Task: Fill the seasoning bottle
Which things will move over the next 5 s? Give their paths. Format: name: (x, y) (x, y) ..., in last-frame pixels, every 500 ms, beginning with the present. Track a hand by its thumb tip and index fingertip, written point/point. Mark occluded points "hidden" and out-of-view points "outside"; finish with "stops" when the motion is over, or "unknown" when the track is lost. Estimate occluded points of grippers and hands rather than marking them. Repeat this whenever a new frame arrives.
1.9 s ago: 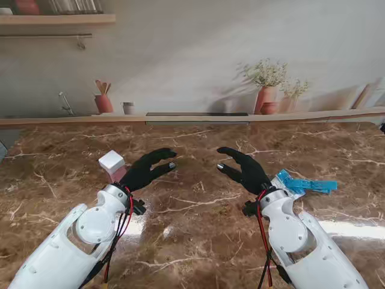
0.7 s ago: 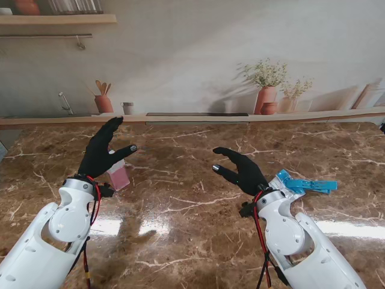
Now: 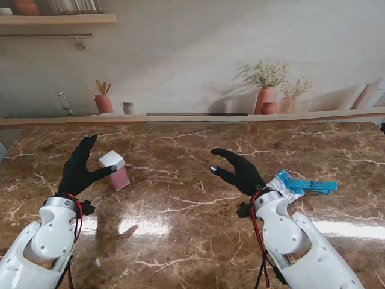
glass bottle with pink contents: (119, 175) (119, 175) (119, 175) (119, 175) (121, 174) (125, 171) (143, 171) (172, 177) (187, 184) (193, 187) (194, 188)
white square bottle cap: (112, 162) (112, 162) (112, 162) (113, 162) (115, 160) (121, 156) (143, 153) (177, 158) (197, 166) (205, 169) (205, 171)
left hand: (116, 167)/(96, 135) (113, 179)/(93, 148) (115, 185)/(95, 158) (125, 182)/(103, 161) (130, 176)/(109, 158) (135, 174)/(116, 156) (154, 176)/(138, 154) (180, 185)/(170, 157) (195, 194)/(189, 164) (201, 197)/(196, 166) (202, 199)/(196, 167)
right hand: (211, 169)/(211, 151) (213, 170)/(215, 153) (214, 171)/(216, 154) (213, 171)/(215, 154) (213, 171)/(215, 155) (213, 171)/(216, 155) (214, 174)/(220, 149) (211, 182)/(218, 141) (206, 183)/(209, 144) (204, 184)/(205, 155) (206, 188)/(200, 160)

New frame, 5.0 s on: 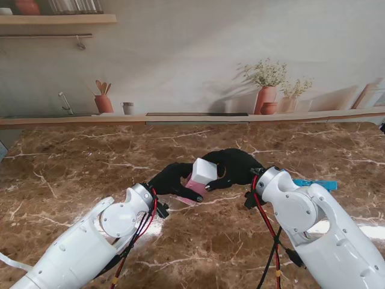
right hand: (206, 188)/(200, 160) (212, 181)/(191, 163) (206, 180)/(203, 148) (199, 184)/(201, 155) (202, 190)/(187, 149) (194, 182)/(199, 158) (193, 181)/(198, 156) (194, 181)/(196, 155) (201, 182)/(189, 156) (207, 182)/(182, 157) (201, 182)/(187, 157)

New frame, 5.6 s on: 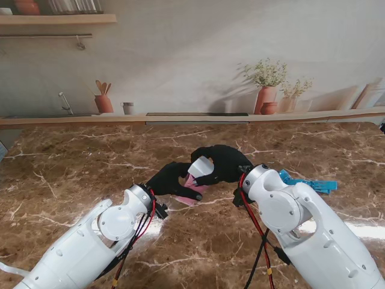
glass bottle with pink contents: (193, 188) (191, 185) (188, 181) (179, 178) (173, 175) (167, 174) (161, 174) (155, 173) (167, 172) (184, 174) (196, 175)
white square bottle cap: (202, 169) (216, 169) (231, 170) (246, 196) (250, 215) (251, 221) (251, 223) stops
left hand: (201, 197)/(194, 166) (198, 195)/(191, 165) (195, 193)/(187, 163) (186, 189)/(178, 161) (181, 186)/(172, 159) (176, 185)/(165, 158) (170, 183)/(159, 158) (164, 181)/(152, 157) (175, 180)/(163, 156) (191, 182)/(179, 156) (202, 183)/(191, 157)
right hand: (194, 182)/(192, 158) (209, 184)/(205, 159) (225, 185)/(219, 160) (241, 209)/(235, 187) (246, 227)/(241, 206) (245, 231)/(243, 206) (243, 232)/(245, 200) (239, 225)/(244, 192) (238, 218)/(245, 184) (238, 215)/(246, 181) (237, 214)/(245, 180)

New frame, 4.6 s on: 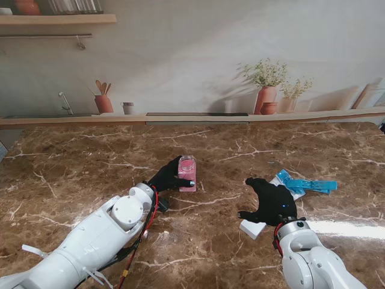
glass bottle with pink contents: (187, 174) (198, 175) (204, 177) stops
white and blue seasoning bag: (283, 190) (283, 190) (283, 190) (283, 190) (283, 190) (283, 190) (283, 190) (283, 191) (277, 176) (254, 158) (229, 154)
blue plastic clip: (311, 185) (311, 185) (311, 185) (311, 185) (311, 185) (311, 185) (311, 185) (310, 184) (309, 173) (289, 153) (262, 148)
left hand: (194, 183)/(182, 157) (203, 183)/(195, 157) (202, 182)/(200, 153) (191, 179)/(189, 148) (181, 181)/(180, 151) (176, 181)/(175, 152) (173, 179)/(172, 152) (173, 178)/(172, 152) (176, 179)/(176, 152) (188, 176)/(188, 146) (197, 175)/(194, 147)
right hand: (238, 214)/(246, 181) (237, 213)/(245, 180) (239, 211)/(248, 178) (252, 203)/(263, 172) (277, 188)/(292, 162) (288, 185)/(303, 163) (291, 191)/(303, 172) (298, 192)/(300, 174) (296, 182)/(298, 165) (276, 161)/(278, 141) (252, 157)/(251, 135)

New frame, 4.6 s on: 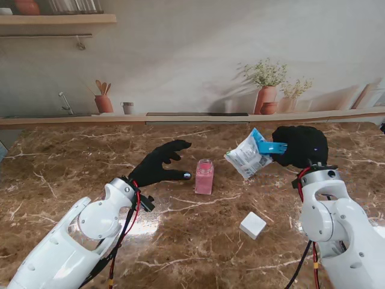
white and blue seasoning bag: (249, 155) (222, 154) (198, 154) (195, 157) (195, 158) (195, 160) (195, 161) (194, 161) (192, 160) stops
blue plastic clip: (285, 149) (255, 148) (228, 147) (223, 150) (224, 154) (225, 159) (225, 160) (227, 158) (243, 156) (267, 163) (275, 181)
left hand: (190, 175)/(191, 144) (199, 175)/(194, 148) (206, 174)/(197, 151) (202, 172)/(193, 154) (202, 172)/(193, 155) (202, 174)/(194, 156) (201, 174)/(193, 157) (200, 174)/(192, 157) (197, 172)/(189, 155) (192, 170)/(184, 152) (192, 172)/(184, 154)
right hand: (272, 157)/(274, 136) (245, 157)/(244, 134) (221, 158)/(216, 133) (215, 161)/(206, 137) (225, 169)/(217, 133) (234, 178)/(226, 135) (234, 174)/(226, 141) (236, 170)/(230, 143) (250, 168)/(247, 141) (268, 175)/(269, 150) (273, 191)/(275, 169)

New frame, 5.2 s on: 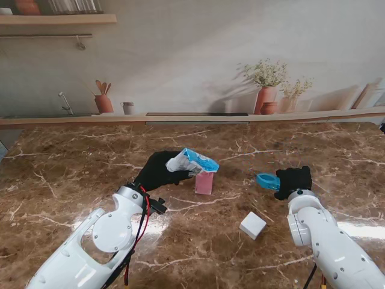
white and blue seasoning bag: (191, 163) (194, 163) (195, 163) (196, 162) (196, 162) (192, 160) (186, 157) (186, 150) stops
left hand: (193, 174)/(185, 155) (196, 175)/(187, 157) (197, 175)/(189, 156) (197, 175)/(189, 156) (196, 176)/(188, 157) (191, 174)/(183, 155) (182, 170)/(174, 151) (179, 163)/(173, 143) (179, 164)/(174, 144) (179, 161)/(176, 141) (179, 160)/(177, 139)
right hand: (276, 195)/(277, 173) (269, 197)/(280, 170) (238, 184)/(249, 147) (224, 176)/(231, 145) (213, 169)/(216, 148) (216, 164)/(216, 148) (226, 158)/(226, 147) (229, 173)/(235, 153) (238, 183)/(245, 162) (239, 184)/(247, 165) (240, 185)/(247, 166)

